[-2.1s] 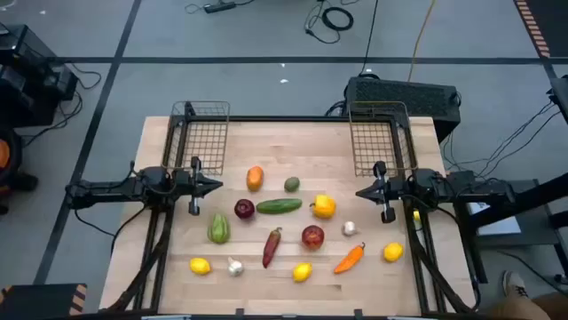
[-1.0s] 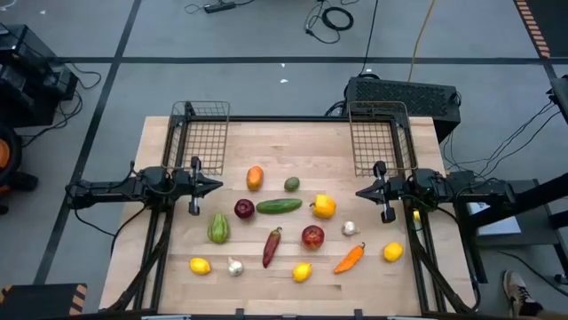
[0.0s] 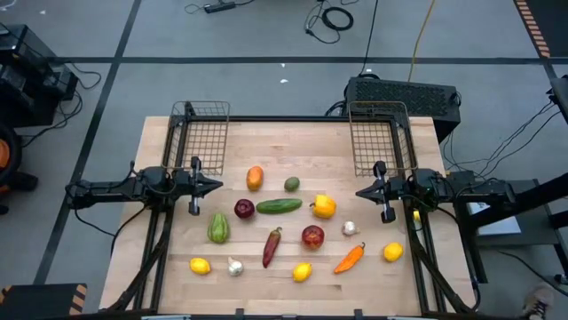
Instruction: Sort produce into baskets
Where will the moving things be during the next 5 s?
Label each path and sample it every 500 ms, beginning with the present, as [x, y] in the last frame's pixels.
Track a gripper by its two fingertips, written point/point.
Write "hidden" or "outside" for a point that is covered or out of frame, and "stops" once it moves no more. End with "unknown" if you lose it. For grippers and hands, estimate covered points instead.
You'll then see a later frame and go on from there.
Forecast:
robot's left gripper: [223, 185]/[223, 186] [223, 185]/[223, 186] [223, 185]/[223, 186] [223, 185]/[223, 186] [223, 185]/[223, 186] [223, 185]/[223, 186] [223, 185]/[223, 186] [223, 181]/[223, 182] [222, 179]/[222, 180] [222, 177]/[222, 178] [218, 169]/[219, 170]
robot's right gripper: [356, 193]/[356, 193] [356, 193]/[356, 193] [356, 193]/[356, 193] [356, 193]/[356, 193] [356, 193]/[356, 193] [356, 193]/[356, 193] [356, 193]/[356, 193] [359, 188]/[359, 188] [356, 151]/[356, 151] [318, 182]/[318, 182] [315, 209]/[315, 209]

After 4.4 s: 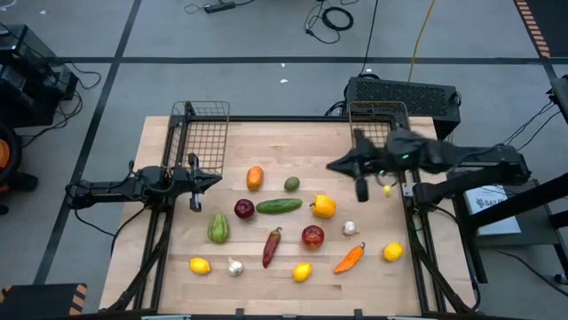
robot's left gripper: [222, 178]/[222, 179] [220, 172]/[220, 173] [217, 157]/[217, 158] [247, 189]/[247, 191] [256, 202]/[256, 203] [255, 199]/[256, 200] [256, 203]/[257, 204] stops
robot's right gripper: [323, 171]/[323, 171] [315, 206]/[315, 206] [316, 210]/[316, 210] [317, 215]/[317, 215] [321, 236]/[321, 234] [315, 233]/[315, 222] [310, 235]/[310, 224] [312, 240]/[310, 229] [312, 237]/[311, 232] [312, 234]/[312, 233] [311, 228]/[311, 227]

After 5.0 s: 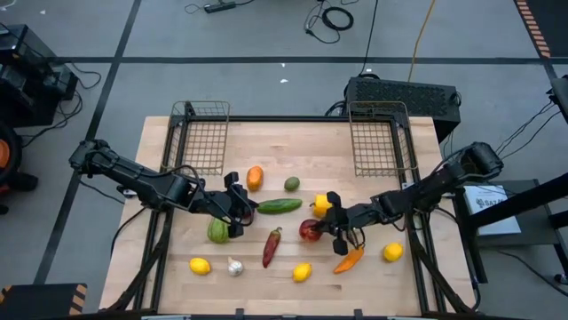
red pomegranate: [311, 231] [323, 193] [336, 156] [349, 118] [358, 120] [364, 122] [363, 124] hidden hidden [360, 125] [360, 125]
robot's left gripper: [259, 205]/[259, 206] [261, 206]/[261, 207] [260, 210]/[260, 211] [259, 210]/[260, 211] [264, 200]/[264, 201] [265, 190]/[265, 191] [265, 189]/[265, 190] [265, 189]/[265, 190] [265, 189]/[265, 190] [265, 188]/[265, 189] [253, 191]/[253, 192]
robot's right gripper: [311, 228]/[311, 227] [317, 194]/[317, 194] [330, 157]/[330, 157] [353, 116]/[353, 116] [363, 114]/[363, 114] [369, 115]/[369, 115] [363, 116]/[365, 116] [360, 113]/[367, 113] [350, 110]/[361, 107] [326, 161]/[332, 151] [313, 191]/[316, 179]

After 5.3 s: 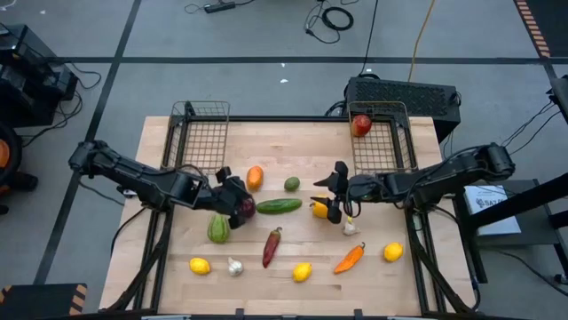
dark red onion: [246, 208] [244, 209] [244, 209] [243, 208] [239, 207] [234, 207] stops
robot's left gripper: [252, 197]/[252, 197] [245, 207]/[248, 216] [245, 203]/[247, 211] [246, 202]/[248, 208] [247, 204]/[248, 209] [249, 205]/[250, 207] [233, 204]/[234, 208] stops

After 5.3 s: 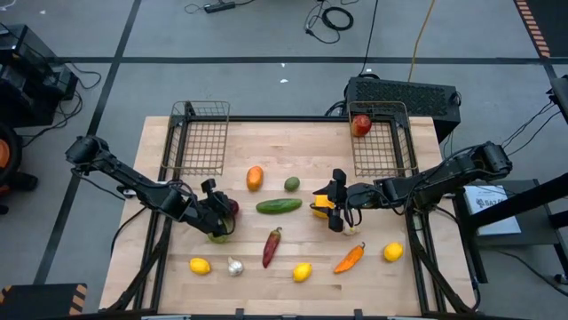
dark red onion: [229, 208] [233, 209] [233, 209] [234, 211] [233, 210] [232, 210] [231, 210] [232, 208] [240, 201] [255, 190] [273, 197]
robot's left gripper: [234, 205]/[234, 206] [237, 205]/[237, 205] [231, 201]/[233, 207] [234, 201]/[236, 209] [236, 204]/[238, 212] [236, 205]/[238, 213] [236, 208]/[237, 211] [236, 208]/[237, 208] [242, 200]/[242, 200] [257, 181]/[257, 181] [277, 197]/[277, 197]
robot's right gripper: [311, 207]/[312, 194] [311, 207]/[312, 194] [311, 207]/[313, 194] [311, 207]/[313, 194] [311, 207]/[313, 194] [311, 207]/[313, 194] [311, 207]/[313, 194] [311, 207]/[313, 194] [311, 207]/[312, 194] [307, 202]/[309, 189] [296, 213]/[296, 187]

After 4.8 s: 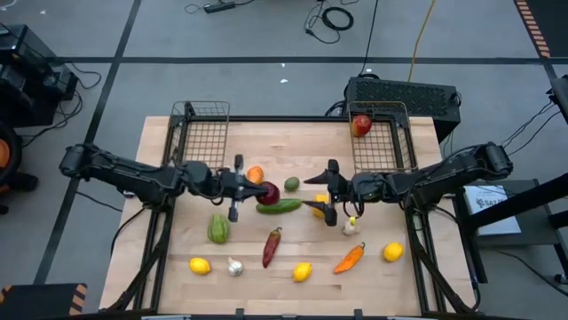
dark red onion: [267, 194] [282, 203] [285, 204] [290, 205] [293, 205] [294, 205] [297, 197] [301, 189] stops
robot's left gripper: [269, 191]/[269, 191] [284, 200]/[284, 200] [286, 202]/[286, 202] [292, 202]/[292, 202] [296, 203]/[296, 203] [293, 190]/[292, 201] [273, 191]/[275, 208] [274, 188]/[276, 214] [287, 179]/[289, 208] [296, 176]/[297, 206] [296, 178]/[297, 202]
robot's right gripper: [301, 203]/[303, 184] [294, 217]/[293, 191] [291, 214]/[290, 188] [292, 217]/[290, 191] [290, 215]/[289, 194] [290, 216]/[289, 195] [292, 208]/[290, 185] [300, 199]/[297, 175] stops

